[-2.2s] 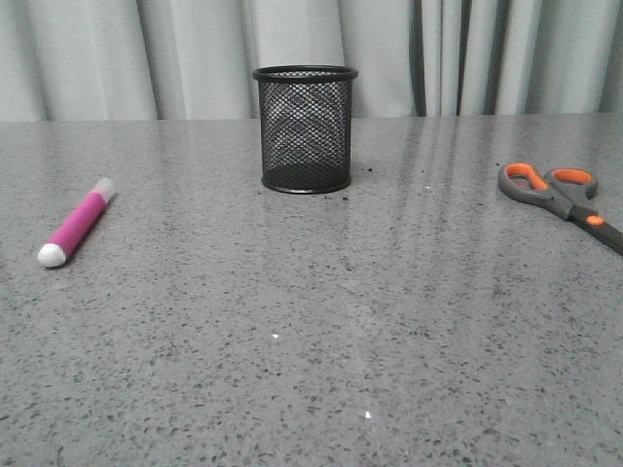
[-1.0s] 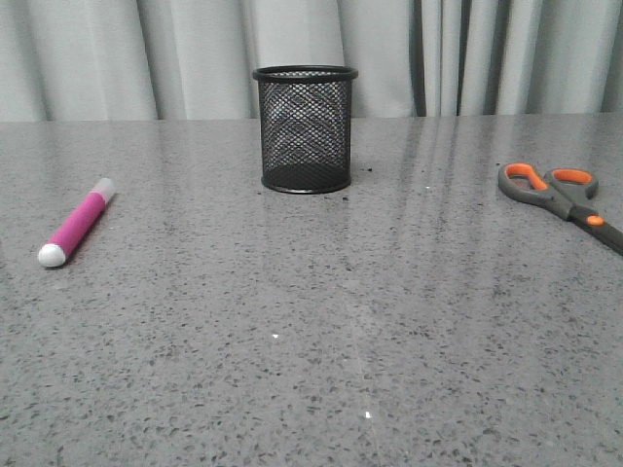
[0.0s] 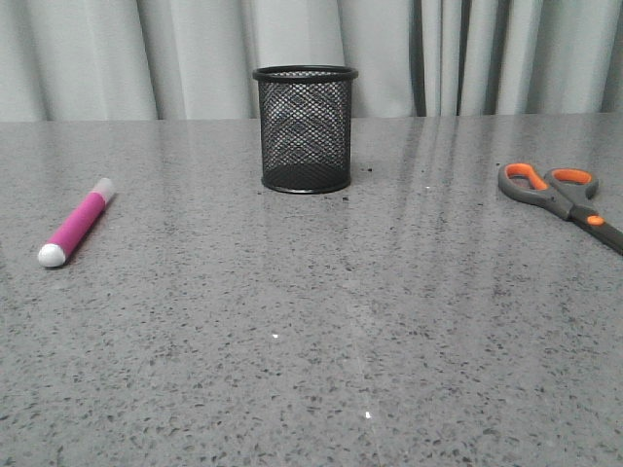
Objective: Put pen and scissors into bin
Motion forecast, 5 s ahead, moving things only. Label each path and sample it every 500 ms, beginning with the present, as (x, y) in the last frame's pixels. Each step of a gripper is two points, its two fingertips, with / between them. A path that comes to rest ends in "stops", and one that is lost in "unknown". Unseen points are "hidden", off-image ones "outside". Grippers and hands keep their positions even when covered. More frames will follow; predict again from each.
pink pen: (76, 223) (76, 223) (76, 223) (76, 223) (76, 223) (76, 223) (76, 223) (76, 223) (71, 226) (63, 228) (46, 228)
left gripper: outside outside outside outside outside outside (33, 197)/(95, 180) (64, 201)/(109, 187) (78, 203)/(111, 194) (84, 208)/(109, 204) (76, 209)/(99, 209)

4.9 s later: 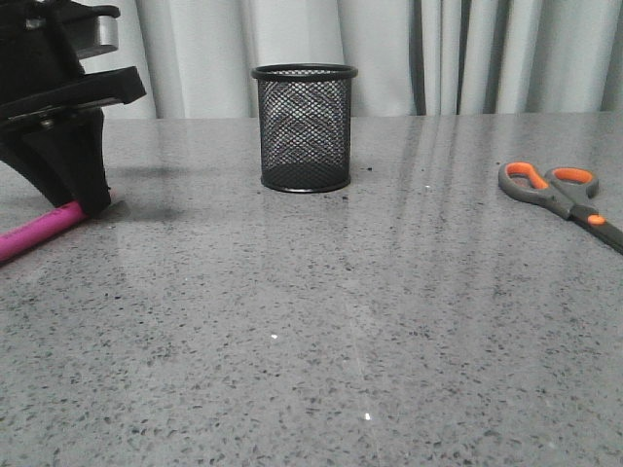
pink pen: (46, 228) hidden hidden (327, 45) (323, 57) (329, 79) (324, 106) stops
black mesh bin: (306, 128) (306, 128) (307, 128) (309, 127) (319, 123) (324, 122) stops
left gripper: (76, 209)/(99, 209) outside outside (329, 2)/(344, 4) (311, 8)/(327, 11) (300, 2)/(317, 5) outside outside outside outside outside
right gripper: outside outside outside outside outside outside outside outside (581, 125)/(621, 126) (551, 170)/(621, 169) (544, 199)/(618, 197)

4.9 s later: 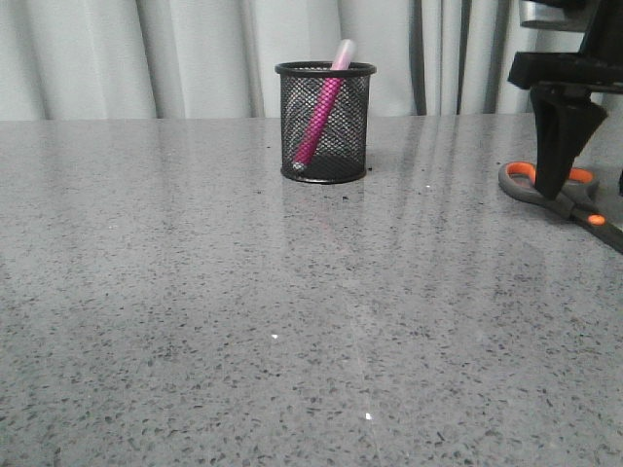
pink pen: (324, 106) (324, 106) (324, 106) (324, 106) (324, 106) (324, 106) (325, 106) (330, 104) (337, 103) stops
gray and orange scissors: (568, 202) (568, 197) (562, 155) (556, 112) (555, 6) hidden (345, 3) (329, 11) (325, 44) (325, 57) (327, 68)
right gripper: (548, 195)/(621, 193) (535, 206)/(603, 202) (535, 162)/(588, 162) (535, 118)/(574, 121) outside outside outside outside (316, 53)/(307, 42) (321, 55)/(308, 44) (335, 50)/(305, 40)

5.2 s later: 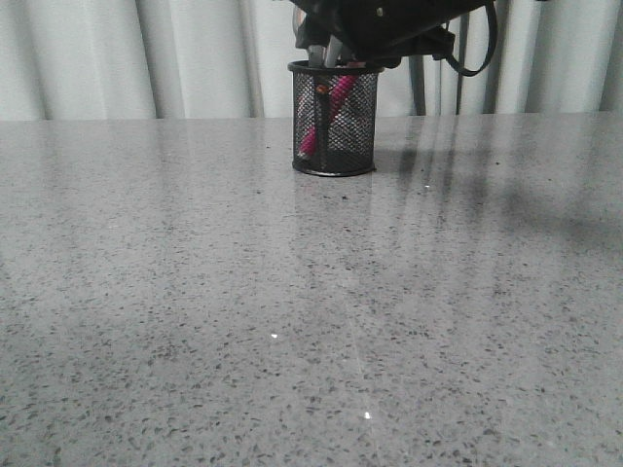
right gripper: (340, 49)/(304, 39) (391, 21)/(352, 14) outside outside outside outside outside outside outside outside outside

